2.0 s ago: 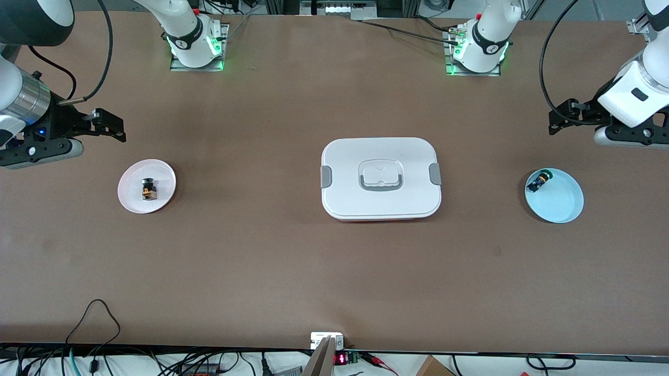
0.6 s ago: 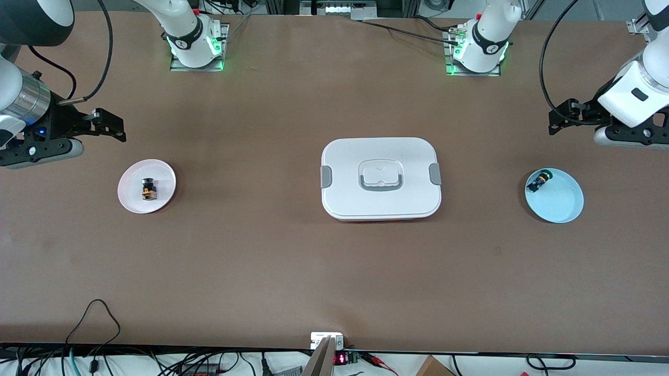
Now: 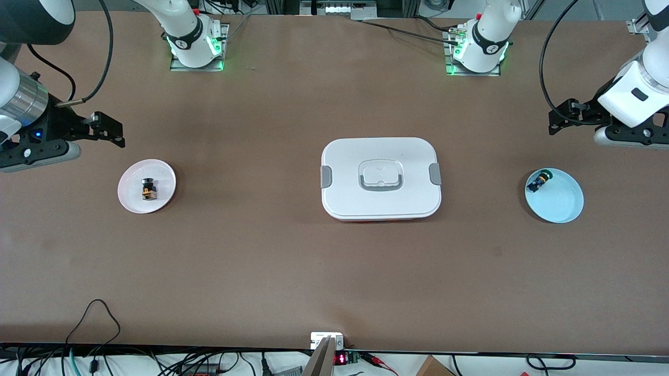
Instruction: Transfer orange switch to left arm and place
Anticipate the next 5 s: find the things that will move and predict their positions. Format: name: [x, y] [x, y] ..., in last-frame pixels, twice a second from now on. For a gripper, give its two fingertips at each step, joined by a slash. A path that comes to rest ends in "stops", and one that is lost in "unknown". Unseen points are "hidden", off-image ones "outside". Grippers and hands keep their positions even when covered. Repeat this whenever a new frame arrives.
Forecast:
robot's right gripper: [80, 154]/[121, 145] [93, 160]/[132, 149] [109, 165]/[137, 139] [118, 186]/[133, 156] [131, 203]/[133, 173] [143, 210]/[139, 183] [144, 206]/[140, 180] [148, 203]/[145, 177] stops

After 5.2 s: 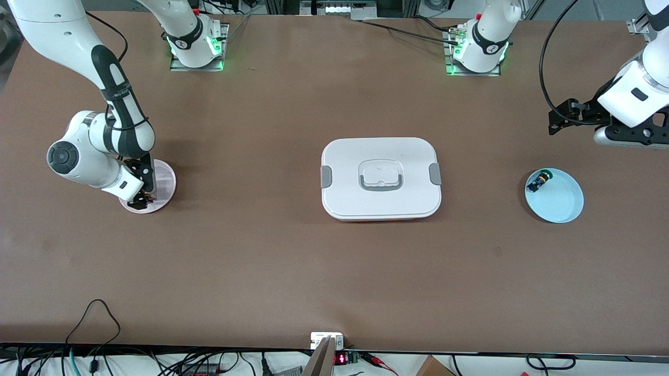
orange and black switch: [148, 189] [148, 189] [149, 190] [177, 186] [241, 171] [305, 157] [362, 144] [373, 143] [384, 141] [394, 140] [394, 141]
robot's left gripper: [551, 131]/[594, 134] [551, 131]/[594, 134] [551, 131]/[594, 134] [551, 131]/[594, 134] [551, 131]/[594, 134] [547, 124]/[589, 128] [493, 103]/[526, 113] [456, 83]/[474, 99] [451, 119]/[454, 128] [427, 137]/[424, 140] [408, 135]/[404, 140]
robot's right gripper: [148, 202]/[146, 176] [149, 199]/[147, 180] [152, 201]/[150, 182] [179, 195]/[175, 174] [231, 184]/[228, 160] [303, 166]/[300, 139] [369, 155]/[371, 124] [396, 144]/[399, 112] [395, 153]/[398, 121] stops

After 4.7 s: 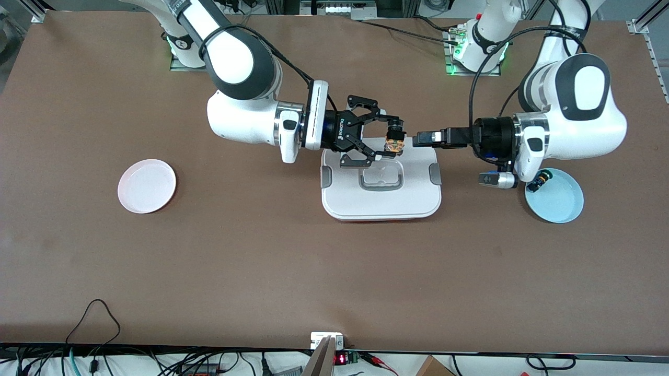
orange and black switch: [394, 140] [394, 141] [394, 142] [394, 142] [398, 143] [405, 146] [428, 153] [472, 161] [519, 173] [550, 181] [561, 195]
robot's left gripper: [419, 138]/[414, 142] [398, 133]/[396, 141] [391, 137]/[390, 140] [391, 137]/[390, 140] [394, 139]/[393, 143] [401, 141]/[403, 146] [422, 146]/[428, 153] [468, 154]/[475, 163] [526, 161]/[531, 172] [559, 176]/[562, 187] [567, 192]/[569, 202]
robot's right gripper: [395, 153]/[398, 122] [395, 154]/[398, 122] [395, 155]/[398, 123] [394, 155]/[398, 123] [381, 169]/[387, 127] [334, 179]/[334, 134] [266, 167]/[257, 125] [201, 150]/[189, 111] [152, 139]/[146, 99] [112, 130]/[117, 88] [72, 127]/[102, 97]

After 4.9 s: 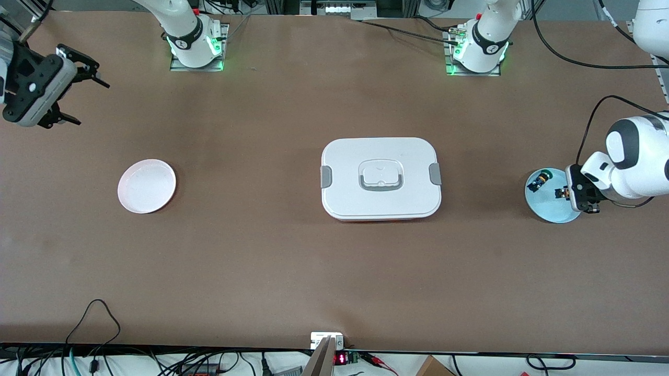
robot's left gripper: [567, 189]/[569, 199] [564, 196]/[566, 206] [561, 195]/[563, 208] [563, 185]/[567, 212] [574, 157]/[583, 187] [570, 139]/[593, 167] [559, 134]/[597, 149] [574, 155]/[617, 161] [571, 135]/[613, 138] [565, 134]/[607, 137] [565, 135]/[606, 138]
robot's right gripper: [78, 122]/[105, 88] [46, 158]/[87, 132] [68, 152]/[108, 132] [85, 134]/[126, 125] [76, 134]/[117, 125] [74, 134]/[116, 126] [76, 134]/[118, 125] [75, 131]/[117, 125] stops

